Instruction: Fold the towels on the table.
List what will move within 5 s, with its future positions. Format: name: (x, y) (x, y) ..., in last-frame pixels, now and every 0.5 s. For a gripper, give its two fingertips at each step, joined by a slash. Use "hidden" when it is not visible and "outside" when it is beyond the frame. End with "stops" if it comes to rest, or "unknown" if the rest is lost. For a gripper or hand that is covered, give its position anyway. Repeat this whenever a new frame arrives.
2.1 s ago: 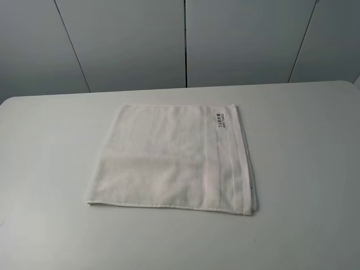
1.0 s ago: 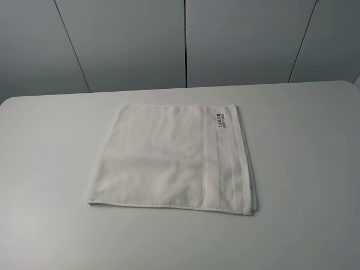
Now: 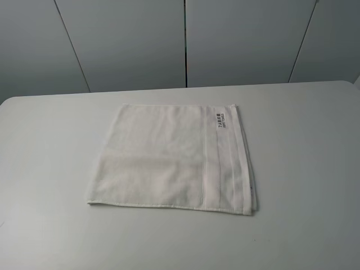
left gripper: outside outside outside outside (61, 168)/(53, 136) (77, 186)/(74, 154) (94, 207)/(96, 174) (97, 211)/(101, 178) stops
right gripper: outside outside (331, 97)/(333, 89) (310, 91)/(312, 82) (256, 149)/(265, 115) (234, 186)/(242, 146) (235, 203)/(238, 167) (239, 211)/(242, 175) (243, 227)/(245, 191) (242, 217)/(243, 194) (240, 203)/(240, 196)

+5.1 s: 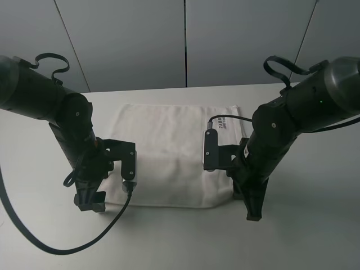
white towel: (174, 157) (174, 157) (175, 157) (176, 158) (177, 163) (178, 165) (178, 162) (179, 154) (177, 146) (178, 144) (180, 146)
left gripper: (100, 211)/(104, 177) (102, 208)/(106, 176) (104, 199)/(107, 179) (103, 191)/(104, 187) (98, 196)/(98, 192) (95, 200)/(95, 195) (100, 181)/(99, 177) (105, 168)/(104, 161) (99, 145)/(99, 139) (95, 129)/(91, 126) (94, 121)/(84, 120)
right gripper: (240, 200)/(239, 196) (239, 199)/(239, 195) (237, 198)/(237, 194) (239, 202)/(239, 198) (244, 215)/(244, 210) (251, 209)/(251, 204) (247, 199)/(248, 194) (238, 171)/(240, 166) (232, 143)/(235, 140) (229, 133)/(246, 128) (229, 135)/(268, 125)

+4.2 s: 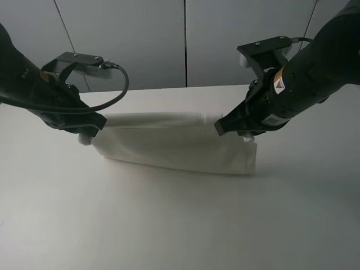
white towel: (177, 142) (179, 145) (181, 147) (183, 148) (183, 148) (183, 148) (183, 148) (183, 148) (180, 148) (180, 148) (174, 140)
left gripper: (95, 134)/(96, 129) (94, 126)/(89, 123) (94, 118)/(82, 117) (93, 112)/(68, 110) (106, 122)/(77, 119) (113, 136)/(87, 134) (116, 142)/(91, 139) stops
right gripper: (229, 133)/(233, 129) (229, 134)/(255, 127) (229, 135)/(277, 124) (226, 132)/(285, 123) (227, 132)/(272, 132) (226, 145)/(269, 145) (226, 154)/(267, 155) (221, 156)/(261, 160) (225, 157)/(242, 157) (226, 157)/(235, 155) (217, 135)/(226, 131)

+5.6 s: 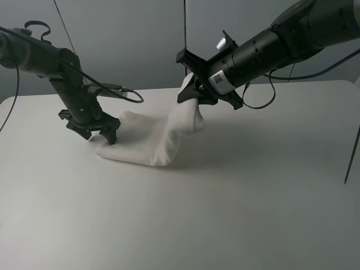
white towel: (155, 132) (144, 129) (140, 134) (138, 135) (139, 135) (143, 142) stops
left gripper: (112, 144)/(88, 140) (112, 144)/(88, 140) (112, 144)/(87, 139) (106, 141)/(82, 135) (90, 128)/(65, 123) (81, 122)/(55, 117) (69, 107)/(41, 99) (46, 72)/(10, 63) outside outside outside
right gripper: (179, 102)/(190, 102) (158, 93)/(169, 94) (139, 107)/(149, 107) (136, 103)/(148, 105) (132, 97)/(151, 103) (118, 77)/(152, 100) (134, 81)/(171, 88) (187, 66)/(230, 59) (263, 61)/(318, 56) (328, 92)/(359, 96) outside

